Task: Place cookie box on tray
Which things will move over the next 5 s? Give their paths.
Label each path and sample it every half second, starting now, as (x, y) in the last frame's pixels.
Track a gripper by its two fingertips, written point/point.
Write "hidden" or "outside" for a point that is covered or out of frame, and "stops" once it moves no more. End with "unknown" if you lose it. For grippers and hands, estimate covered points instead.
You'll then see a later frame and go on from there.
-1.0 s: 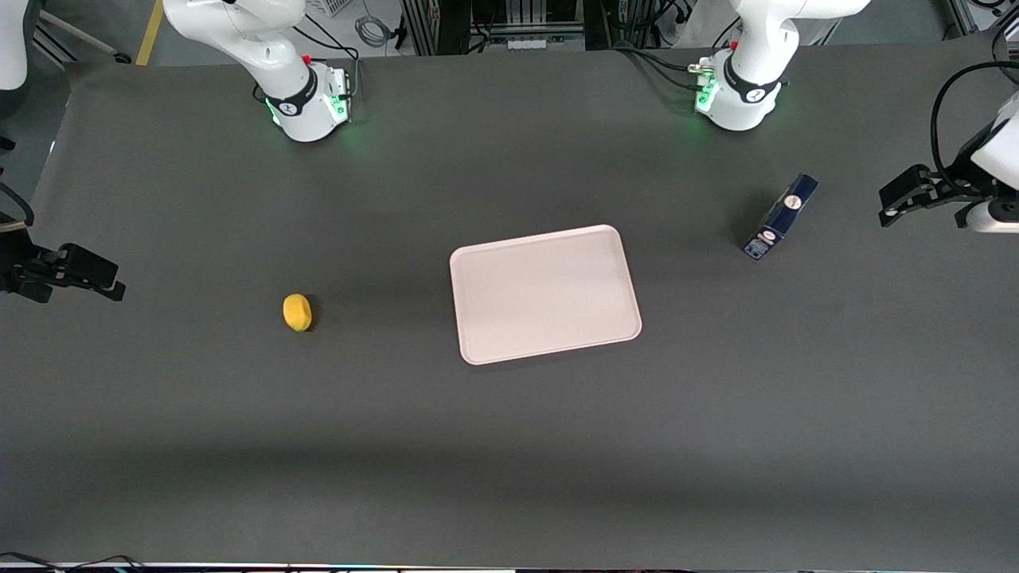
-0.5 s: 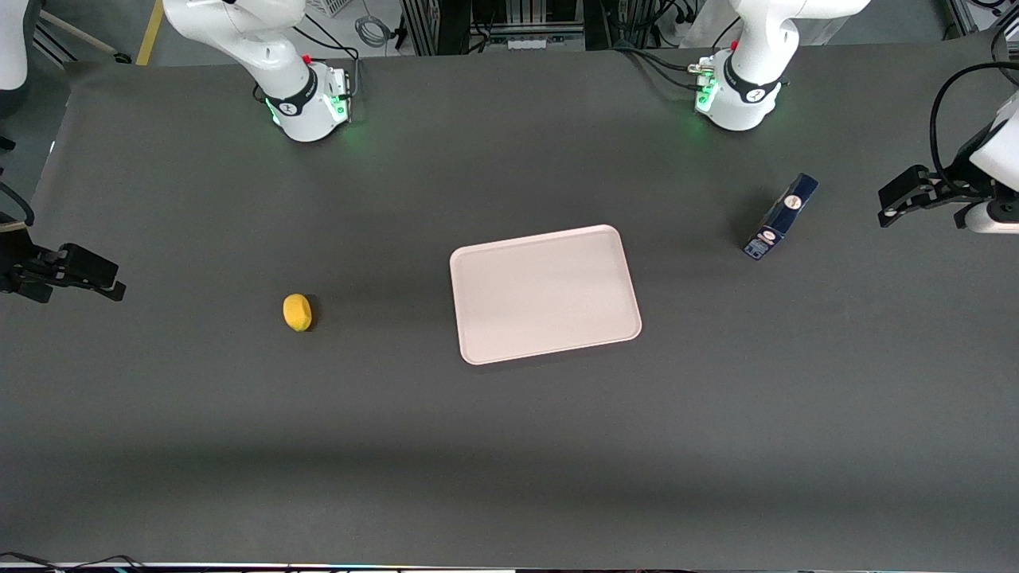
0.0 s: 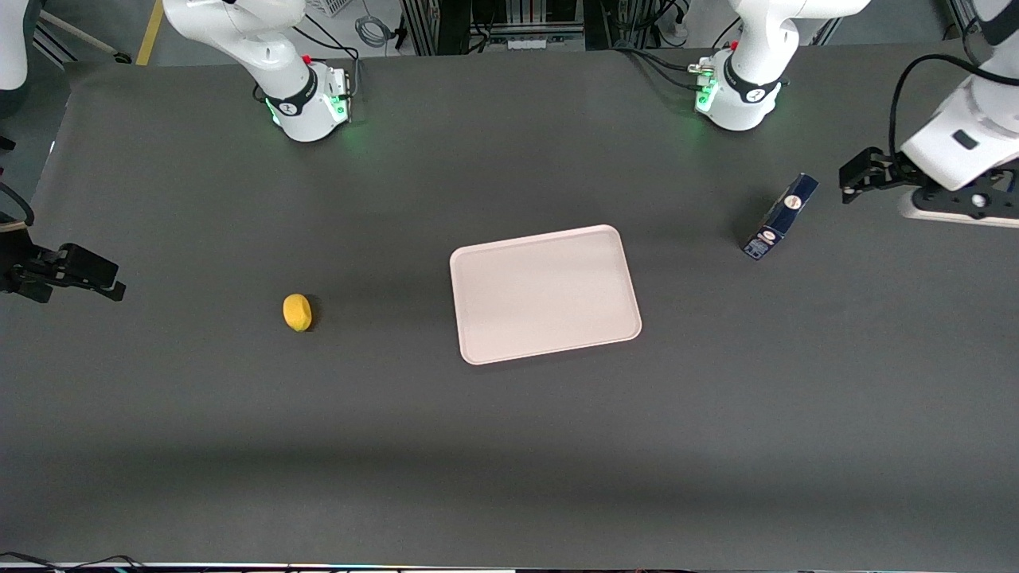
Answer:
right gripper: (842, 189)/(845, 202) (818, 180)/(826, 193) (795, 172)/(807, 183) (777, 185)/(796, 197) (766, 201)/(791, 213) (766, 204)/(792, 217) (768, 206)/(792, 218) (771, 209)/(793, 219) (773, 211)/(796, 221) (773, 214)/(799, 223) (749, 215)/(777, 223)

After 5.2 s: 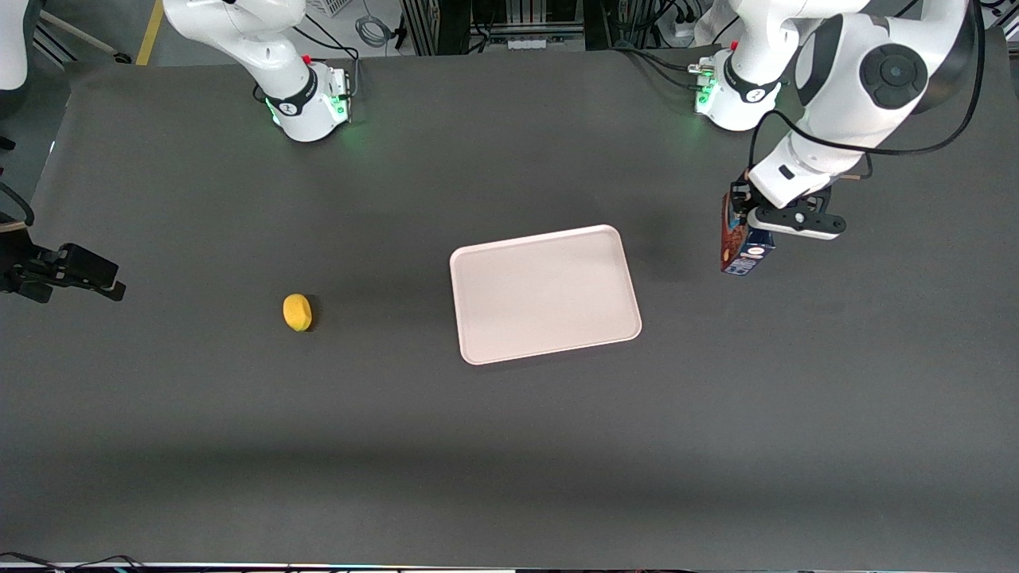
dark blue cookie box: (750, 229) (681, 223) (621, 250) (604, 272) stops
right gripper: (734, 215)/(763, 221) (664, 205)/(694, 207) (606, 240)/(634, 240) (591, 269)/(617, 266) (591, 277)/(616, 274) (585, 280)/(620, 275) (581, 284)/(625, 277) (588, 290)/(629, 284) (641, 299)/(672, 293) (758, 298)/(774, 292) (850, 243)/(855, 255)

